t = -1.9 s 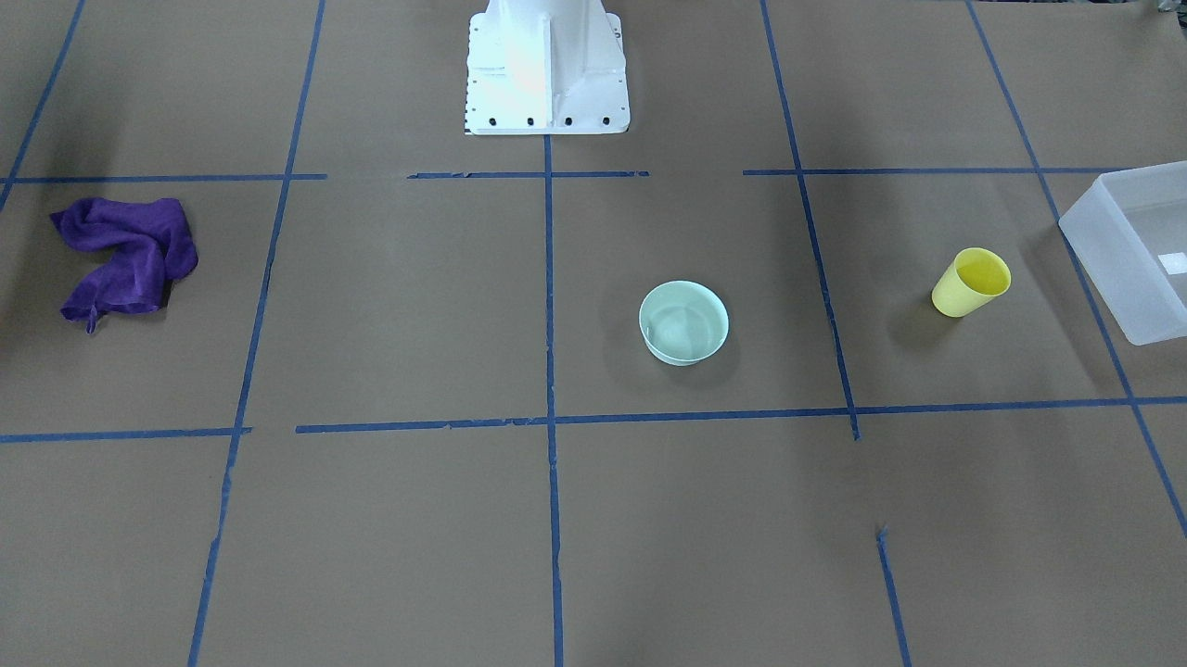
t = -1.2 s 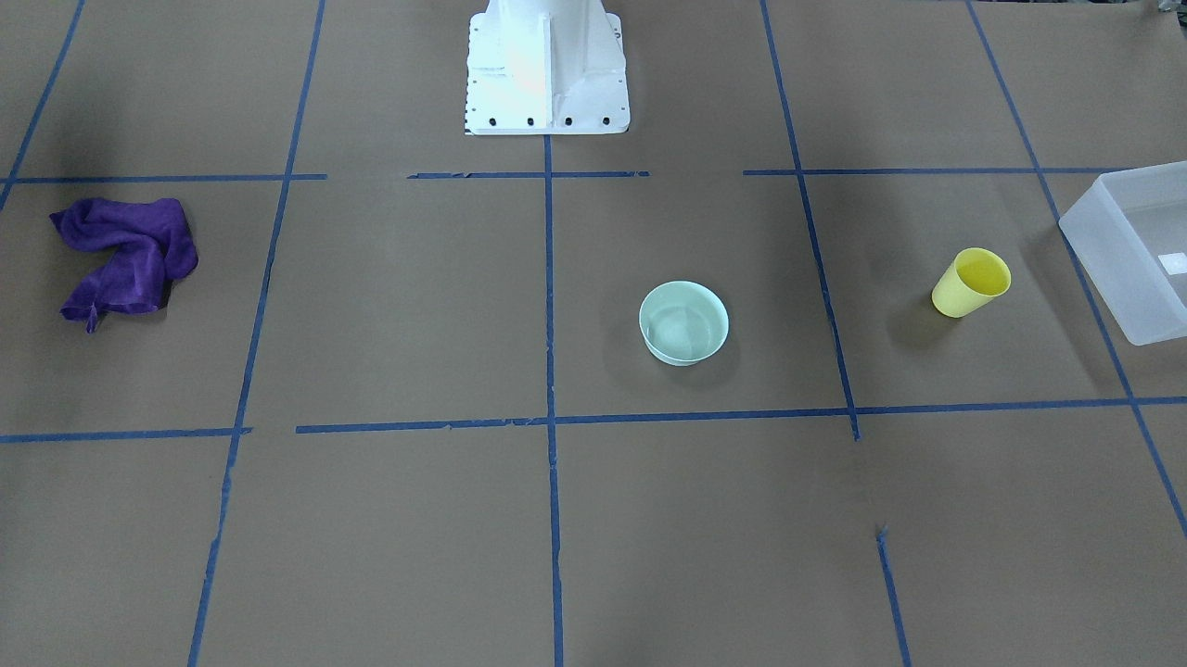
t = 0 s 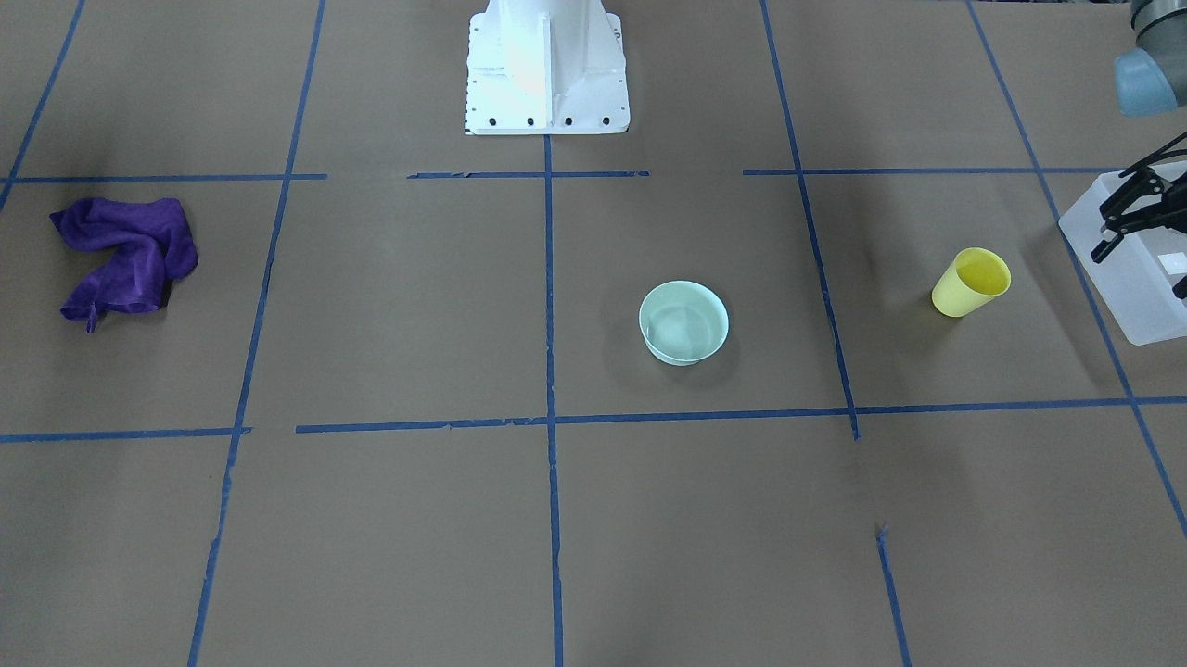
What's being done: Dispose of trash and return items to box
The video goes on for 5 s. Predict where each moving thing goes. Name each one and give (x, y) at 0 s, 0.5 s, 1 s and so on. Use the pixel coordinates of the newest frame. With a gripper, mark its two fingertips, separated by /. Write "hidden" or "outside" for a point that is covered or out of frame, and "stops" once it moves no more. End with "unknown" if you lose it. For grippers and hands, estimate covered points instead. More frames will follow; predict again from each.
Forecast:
yellow cup: (970, 282) (970, 282) (970, 280) (971, 263) (972, 245) (1027, 235) (1113, 229) (1180, 225) (1163, 227) (1146, 229) (1139, 231)
robot's left gripper: (1172, 295)/(1096, 263) (1092, 290)/(1040, 278) (1033, 288)/(994, 280) (1005, 287)/(997, 286) (992, 267)/(991, 266) (1074, 226)/(1072, 225) outside outside outside (1183, 230)/(1181, 229) outside/(1158, 221)

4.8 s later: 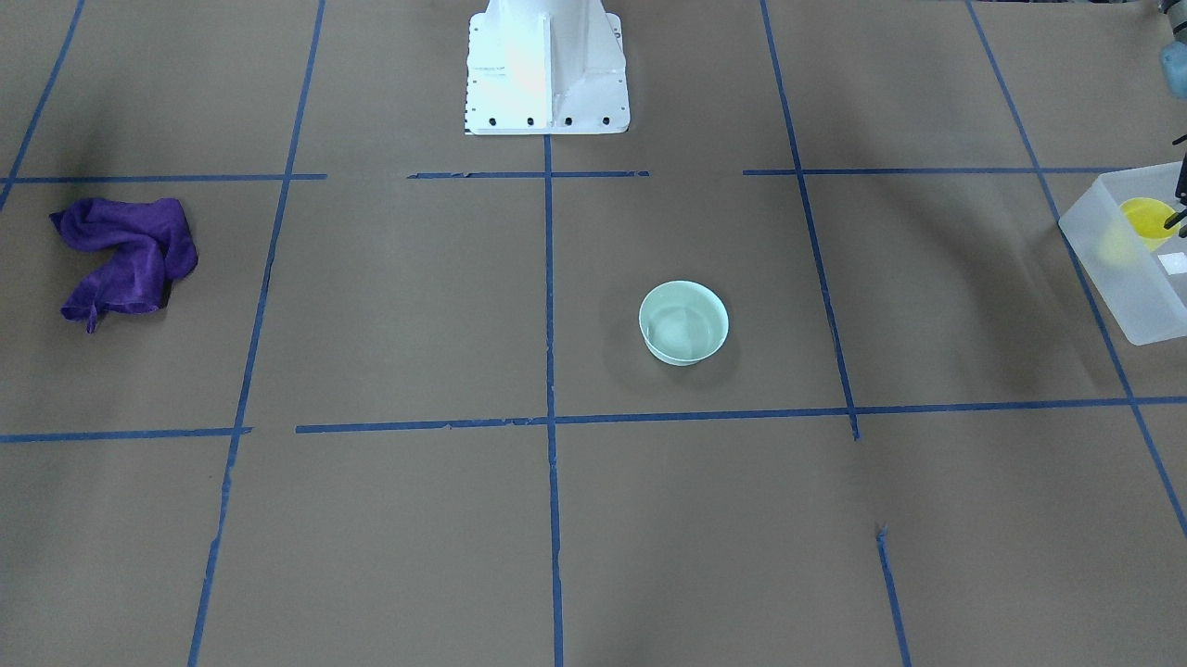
robot's left gripper: (1175, 232)/(1168, 228) outside/(1154, 213) outside/(1160, 215) outside/(1162, 215) stops
robot's right gripper: outside outside (73, 228)/outside (147, 242)/(78, 268) (160, 248)/(107, 268) (169, 248)/(126, 266) (149, 257)/(147, 258) (86, 261)/(83, 262) outside outside outside

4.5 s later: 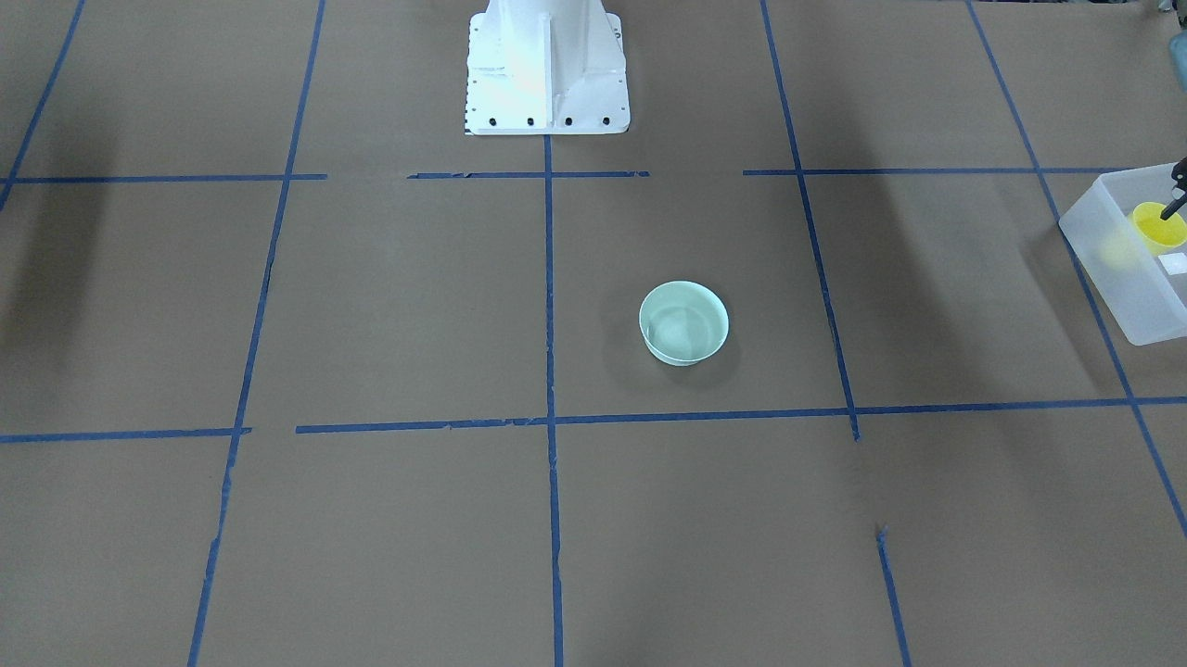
pale green bowl: (683, 322) (683, 322) (683, 322) (683, 322) (683, 322) (683, 322) (683, 322) (681, 320) (679, 314) (710, 305) (833, 288)
robot's left gripper: outside/(1164, 219) outside/(1164, 218) outside/(1165, 219) outside/(1149, 218) (1106, 254)/(1035, 229) (918, 270)/(868, 258) (779, 279)/(738, 281) (743, 298)/(717, 303) (727, 305)/(713, 308) (717, 300)/(715, 300) (784, 283)/(781, 283)

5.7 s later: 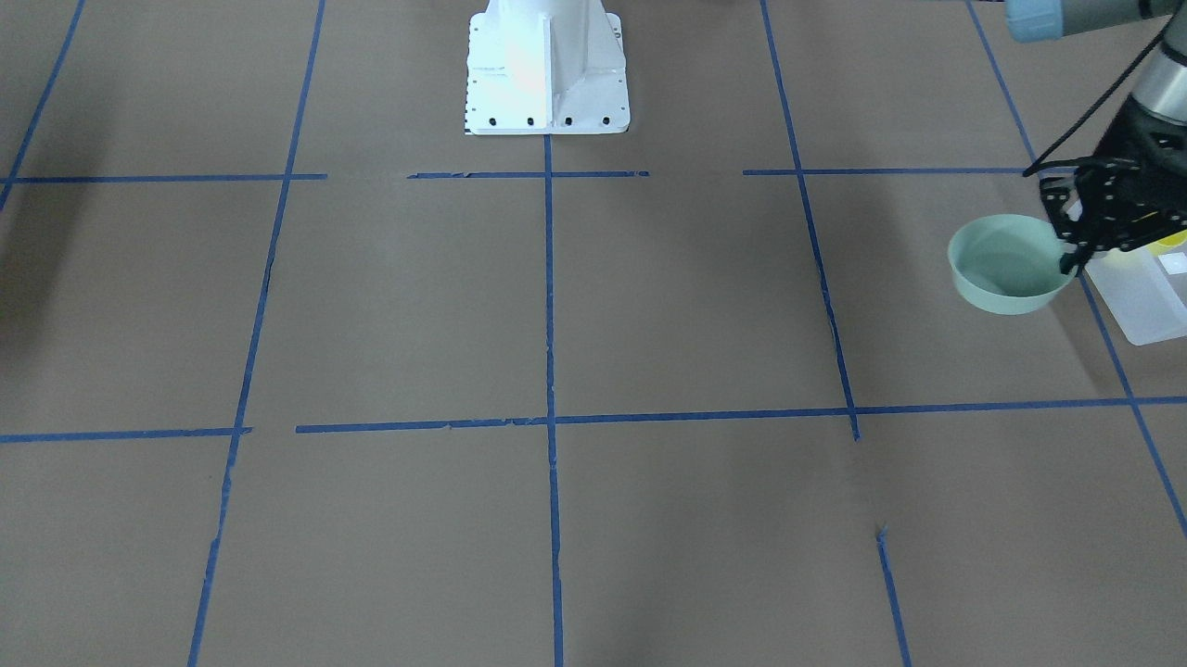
pale green bowl: (1011, 263) hidden hidden hidden hidden hidden hidden (1181, 259) stops
robot's left gripper: (1064, 272)/(1061, 272) outside outside outside outside outside outside outside outside outside outside

